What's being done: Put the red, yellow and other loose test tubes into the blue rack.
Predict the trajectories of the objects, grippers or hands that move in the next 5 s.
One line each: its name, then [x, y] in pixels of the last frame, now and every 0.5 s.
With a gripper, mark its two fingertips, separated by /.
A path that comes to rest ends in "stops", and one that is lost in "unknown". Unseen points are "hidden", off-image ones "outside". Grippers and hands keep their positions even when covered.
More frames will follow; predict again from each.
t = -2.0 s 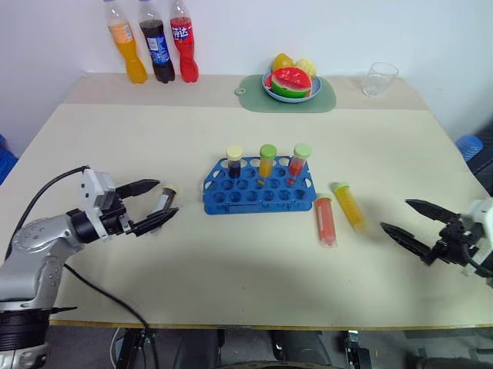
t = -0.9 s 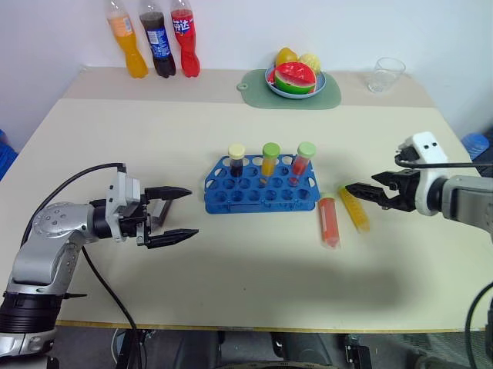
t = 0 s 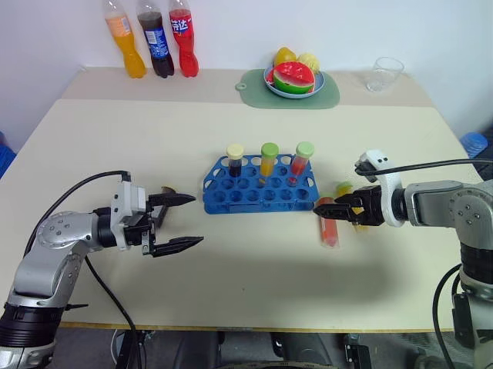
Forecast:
red test tube with green cap: [328, 220] [328, 220] [328, 219] [344, 234] [300, 171] [290, 166] [295, 172] [295, 174] [291, 174] [296, 184] [299, 184]
blue test tube rack: [260, 186] [260, 186] [259, 186] [258, 185] [256, 185] stops
left gripper: [196, 199]/[204, 238] [197, 201]/[205, 240] [198, 201]/[206, 241] [197, 201]/[206, 240] [198, 196]/[210, 233] [197, 193]/[210, 228] [196, 194]/[210, 228] [196, 194]/[209, 229] [195, 194]/[208, 227] [194, 193]/[208, 226] [197, 191]/[211, 224]
right gripper: [313, 210]/[334, 200] [311, 211]/[330, 201] [310, 211]/[325, 202] [323, 230]/[336, 218] [286, 167]/[306, 154] [276, 158]/[296, 151] [283, 163]/[302, 156] [282, 166]/[302, 159] [278, 167]/[298, 158] [281, 181]/[308, 159] [305, 182]/[333, 156]

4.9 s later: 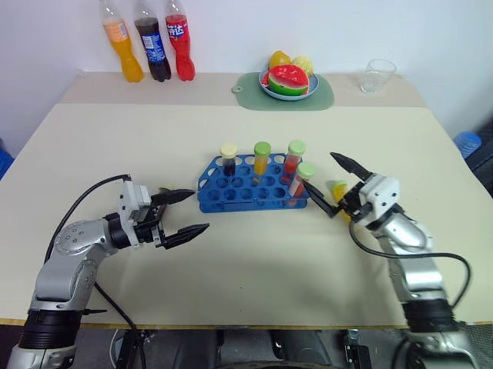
yellow test tube with green cap: [347, 204] [347, 204] [360, 203] [354, 200] [275, 179] [255, 172] [253, 174] [259, 178] [266, 183] [270, 186] [272, 186]
left gripper: [196, 191]/[210, 224] [201, 189]/[215, 222] [200, 195]/[215, 228] [199, 195]/[215, 227] [191, 188]/[207, 217] [183, 186]/[201, 214] [182, 185]/[200, 213] [178, 181]/[189, 202] [173, 176]/[176, 187] [173, 173]/[175, 179] [173, 178]/[181, 184]
right gripper: [301, 180]/[330, 153] [320, 192]/[344, 170] [337, 194]/[354, 180] [331, 193]/[346, 182] [258, 171]/[279, 158] [238, 163]/[258, 153] [237, 163]/[257, 155] [253, 188]/[269, 169] [272, 218]/[283, 186] [286, 230]/[294, 189] [287, 228]/[294, 185]

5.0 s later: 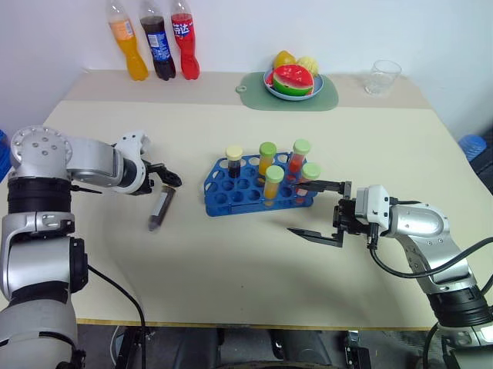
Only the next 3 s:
dark test tube with cream cap: [162, 208] [166, 207] [190, 175] [212, 148] [232, 170] [242, 178] [239, 183]
left gripper: [173, 178]/[181, 184] [163, 195]/[177, 197] [191, 159]/[197, 164] [215, 133]/[220, 138] [234, 156]/[241, 167] [244, 164]/[252, 175] [241, 174]/[247, 183]
right gripper: [287, 228]/[294, 185] [288, 228]/[297, 185] [288, 226]/[297, 184] [288, 228]/[300, 191] [291, 233]/[307, 198] [304, 241]/[322, 208] [307, 240]/[325, 206]

